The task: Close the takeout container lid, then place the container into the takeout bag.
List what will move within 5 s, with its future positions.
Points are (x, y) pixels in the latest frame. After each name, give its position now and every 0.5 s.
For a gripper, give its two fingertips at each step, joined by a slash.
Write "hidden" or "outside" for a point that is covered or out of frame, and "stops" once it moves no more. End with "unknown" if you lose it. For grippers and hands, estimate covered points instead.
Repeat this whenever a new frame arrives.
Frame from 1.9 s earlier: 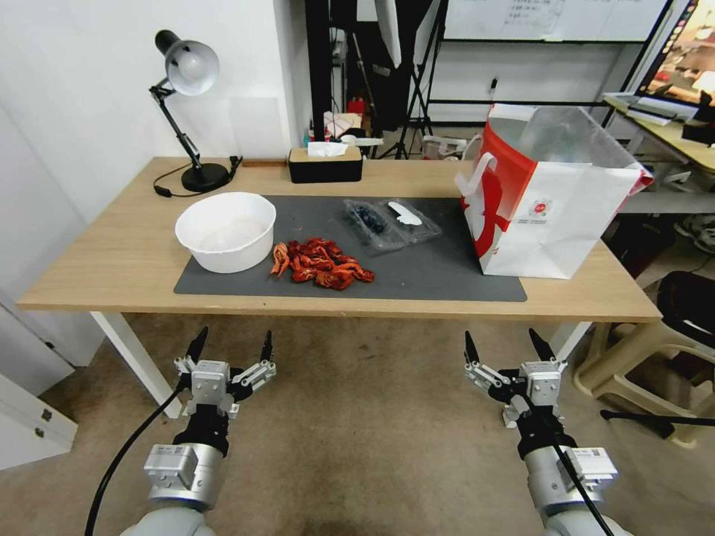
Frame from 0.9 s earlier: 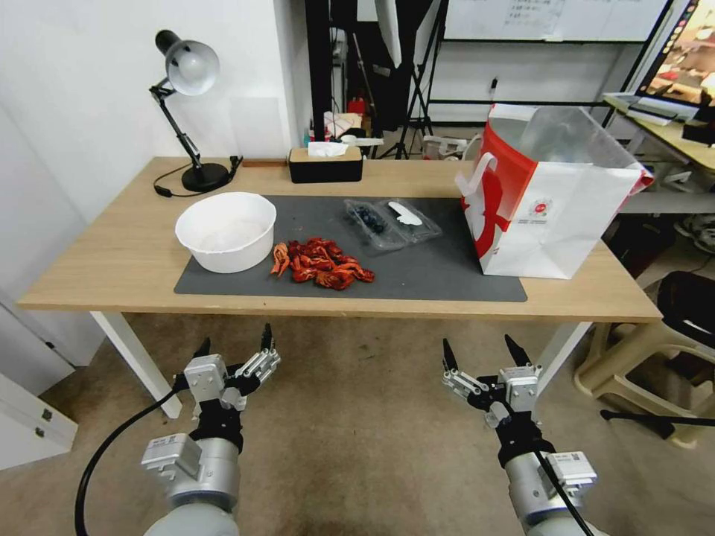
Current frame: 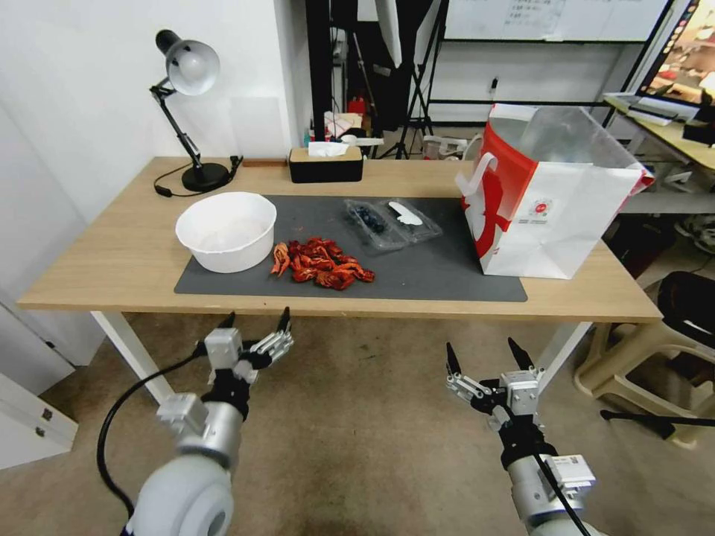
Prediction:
robot's left gripper: (237, 313)/(288, 308) (271, 274)/(318, 276) (322, 239)/(367, 239) (340, 234)/(384, 234) (349, 233)/(392, 233) (340, 236)/(382, 238) (332, 235)/(373, 239) (331, 234)/(372, 238) (333, 240)/(374, 243) (330, 239)/(370, 244) (325, 237)/(365, 242)
robot's right gripper: (508, 340)/(448, 345) (513, 345)/(453, 348) (520, 352)/(459, 353) (523, 357)/(462, 358) (529, 360)/(468, 360) (531, 363)/(470, 362) (527, 364)/(467, 364) (524, 364)/(465, 364) stops

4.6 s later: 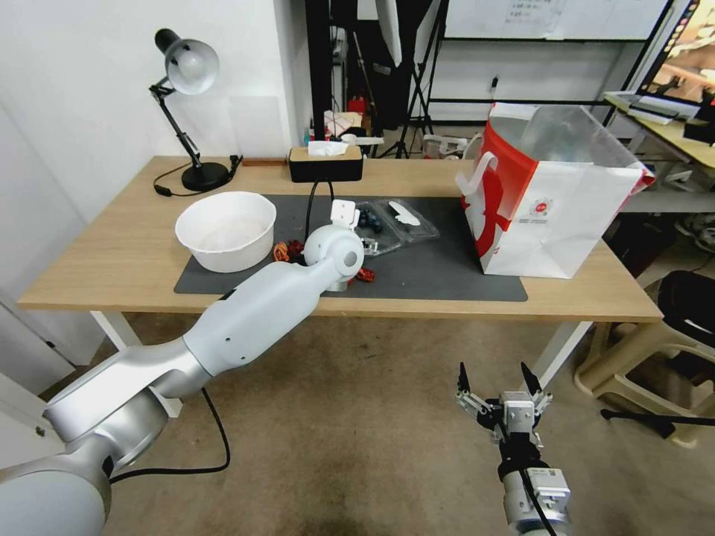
robot's left gripper: (329, 238)/(370, 243) (324, 237)/(364, 243) (318, 234)/(357, 240) (314, 232)/(354, 239) (319, 230)/(360, 235) (323, 222)/(366, 221) (273, 245)/(319, 245) (244, 284)/(294, 288) (248, 303)/(296, 307) (243, 309)/(291, 312) (239, 313)/(287, 314)
robot's right gripper: (521, 364)/(462, 364) (519, 364)/(460, 364) (518, 364)/(460, 364) (517, 364)/(459, 364) (516, 364)/(458, 364) (516, 362)/(457, 363) (520, 351)/(461, 349) (529, 341)/(469, 339) (535, 330)/(481, 320) (489, 280)/(465, 254) (435, 263)/(423, 227)

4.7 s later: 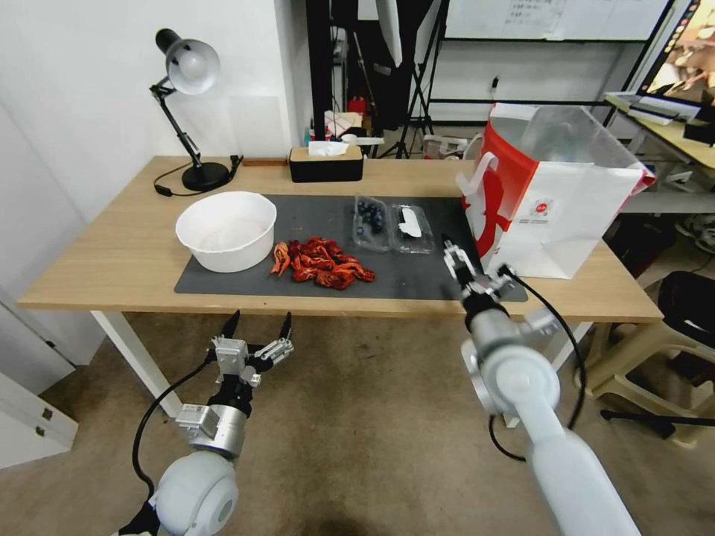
clear plastic clamshell container: (392, 227) (392, 227) (392, 227) (392, 227) (392, 227) (392, 227) (391, 224) (392, 222) (391, 220) (383, 217) (375, 217)
robot's left gripper: (241, 312)/(290, 313) (237, 314)/(286, 315) (232, 310)/(281, 312) (231, 308)/(279, 309) (229, 306)/(278, 307) (228, 305)/(277, 306) stops
robot's right gripper: (463, 269)/(447, 237) (422, 264)/(410, 227) (402, 254)/(389, 217) (398, 252)/(384, 215) (402, 256)/(389, 219) (403, 253)/(390, 216) (407, 246)/(394, 209) (423, 231)/(399, 200) (431, 213)/(396, 193) (417, 208)/(379, 197) (403, 205)/(365, 202)

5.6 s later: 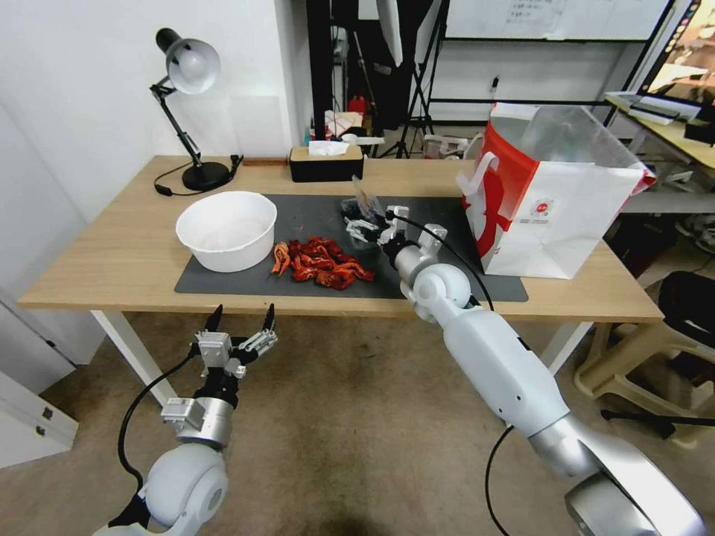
clear plastic clamshell container: (365, 216) (363, 218) (361, 220) (362, 219) (361, 219) (359, 219) (353, 219) stops
robot's left gripper: (224, 306)/(273, 304) (223, 306)/(272, 305) (224, 304)/(273, 303) (225, 296)/(274, 296) (236, 277)/(284, 280) (268, 226)/(308, 227) (274, 175)/(308, 165) (298, 164)/(330, 150) (315, 153)/(343, 141) (331, 170)/(361, 163) (323, 181)/(353, 170)
robot's right gripper: (375, 215)/(342, 212) (368, 221)/(342, 201) (369, 222)/(346, 202) (371, 221)/(360, 215) (368, 224)/(368, 224) (364, 228)/(364, 228) (346, 224)/(346, 224) (349, 227)/(348, 227) stops

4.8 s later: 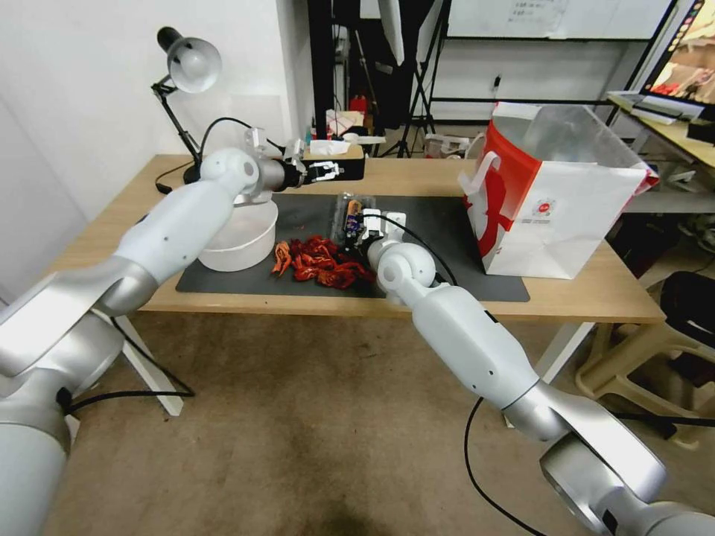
robot's left gripper: (319, 179)/(349, 170) (321, 190)/(351, 178) (319, 202)/(350, 191) (322, 209)/(352, 200) (320, 217)/(351, 207) (324, 219)/(353, 211) (340, 218)/(353, 214) (347, 216)/(347, 216) stops
robot's right gripper: (347, 232)/(347, 232) (348, 234)/(348, 234) (349, 234)/(349, 234) (349, 235)/(349, 235) (347, 236)/(347, 236) (348, 236)/(348, 236) (348, 236)/(348, 236) (348, 237)/(348, 237) (356, 228)/(356, 228) (393, 208)/(393, 208) (466, 249)/(446, 250)

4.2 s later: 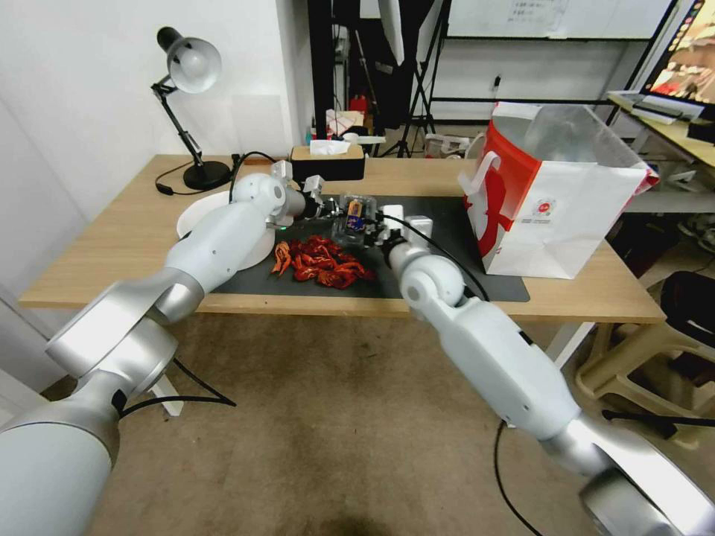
clear plastic clamshell container: (354, 220) (354, 216) (354, 212) (354, 208) (404, 149) (455, 90) (501, 57) (520, 78) (528, 88) (536, 95) (546, 83)
robot's left gripper: (346, 214)/(346, 214) (346, 213)/(346, 213) (346, 210)/(346, 210) (348, 196)/(348, 196) (363, 151)/(363, 151) (446, 72)/(446, 72) (484, 26)/(484, 26) (514, 55)/(514, 55) (524, 72)/(524, 72) (533, 79)/(533, 79) (542, 59)/(542, 59)
robot's right gripper: (362, 221)/(361, 221) (427, 219)/(423, 220) (479, 277)/(447, 278) (483, 326)/(433, 327) (480, 323)/(430, 325) (478, 325)/(428, 327) (479, 324)/(428, 326) (482, 327)/(431, 328) stops

